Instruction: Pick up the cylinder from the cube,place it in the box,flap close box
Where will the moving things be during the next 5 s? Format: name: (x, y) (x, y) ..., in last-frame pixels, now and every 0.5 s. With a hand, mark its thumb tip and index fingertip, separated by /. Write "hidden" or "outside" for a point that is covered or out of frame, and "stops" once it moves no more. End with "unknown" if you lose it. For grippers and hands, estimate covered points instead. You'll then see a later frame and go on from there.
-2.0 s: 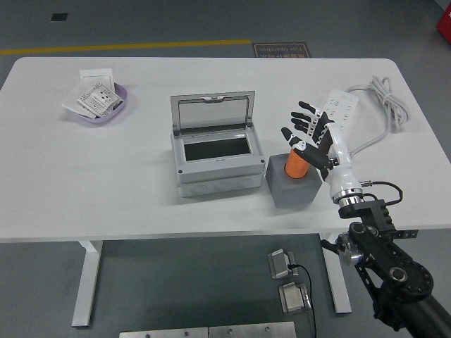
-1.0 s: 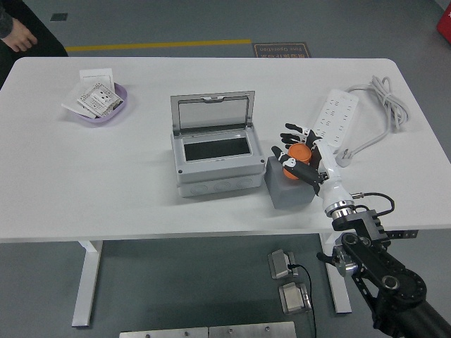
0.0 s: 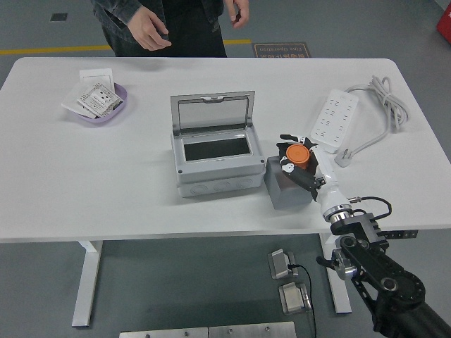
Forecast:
orange cylinder: (295, 162) (296, 160) (300, 155) (299, 134) (262, 122) (236, 125) (221, 137) (225, 130) (223, 131) (226, 143) (226, 150)
white and black robot hand: (282, 159)/(280, 137) (282, 157)/(280, 139) (285, 149)/(283, 136) (280, 133)/(277, 119) (244, 128)/(237, 114) (220, 135)/(212, 122) (204, 146)/(197, 137) (210, 142)/(202, 133) (206, 143)/(198, 134) (196, 146)/(192, 126) (186, 147)/(186, 121)
human hand on the left: (167, 32)/(171, 44) (169, 43)/(169, 58) (194, 71)/(191, 89) (200, 89)/(200, 112) (202, 92)/(201, 113) (202, 92)/(200, 109) (202, 92)/(199, 106) stops
human hand on the right: (233, 21)/(235, 27) (212, 72)/(217, 90) (211, 90)/(218, 115) (210, 89)/(217, 120) (210, 86)/(216, 120) stops

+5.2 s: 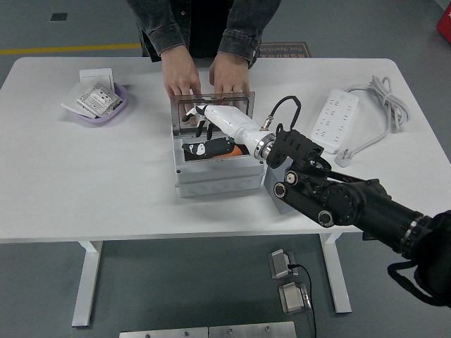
transparent box lid: (213, 113) (213, 113) (213, 113) (213, 113) (213, 113) (213, 121) (214, 126) (214, 130) (215, 137) (218, 142) (219, 143)
white and black robot hand: (183, 146)/(183, 120) (194, 102)/(195, 75) (209, 80)/(215, 61) (207, 95)/(214, 79) (205, 111)/(210, 92) (203, 124)/(206, 105) (204, 142)/(206, 121) (206, 149)/(208, 129) (207, 153)/(207, 132) (216, 140)/(216, 120) (243, 122)/(248, 103)
human hand on the left: (199, 91)/(199, 105) (199, 91)/(199, 105) (199, 91)/(199, 104) (199, 91)/(199, 104) (199, 91)/(200, 104) (198, 89)/(199, 104) (199, 88)/(198, 104) (203, 91)/(200, 104) (177, 54)/(168, 64) outside outside
human hand on the right: (211, 85)/(216, 120) (211, 85)/(216, 120) (211, 85)/(216, 120) (211, 85)/(217, 120) (211, 85)/(217, 120) (212, 85)/(216, 116) (212, 85)/(216, 111) (211, 87)/(215, 114) (204, 88)/(211, 119) (175, 78)/(191, 82) outside

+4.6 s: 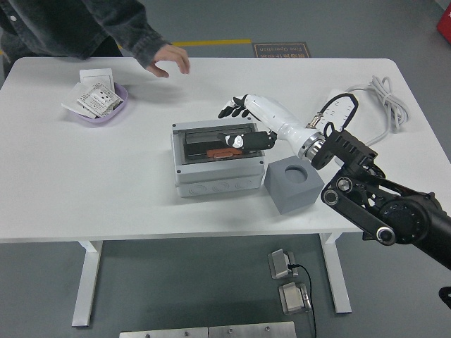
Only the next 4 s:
white and black robot hand: (218, 137)/(218, 117) (249, 118)/(255, 100) (329, 117)/(334, 96) (385, 113)/(391, 90) (401, 106)/(409, 84) (410, 106)/(418, 84) (416, 105)/(425, 84) (421, 104)/(430, 82) (424, 103)/(431, 80)

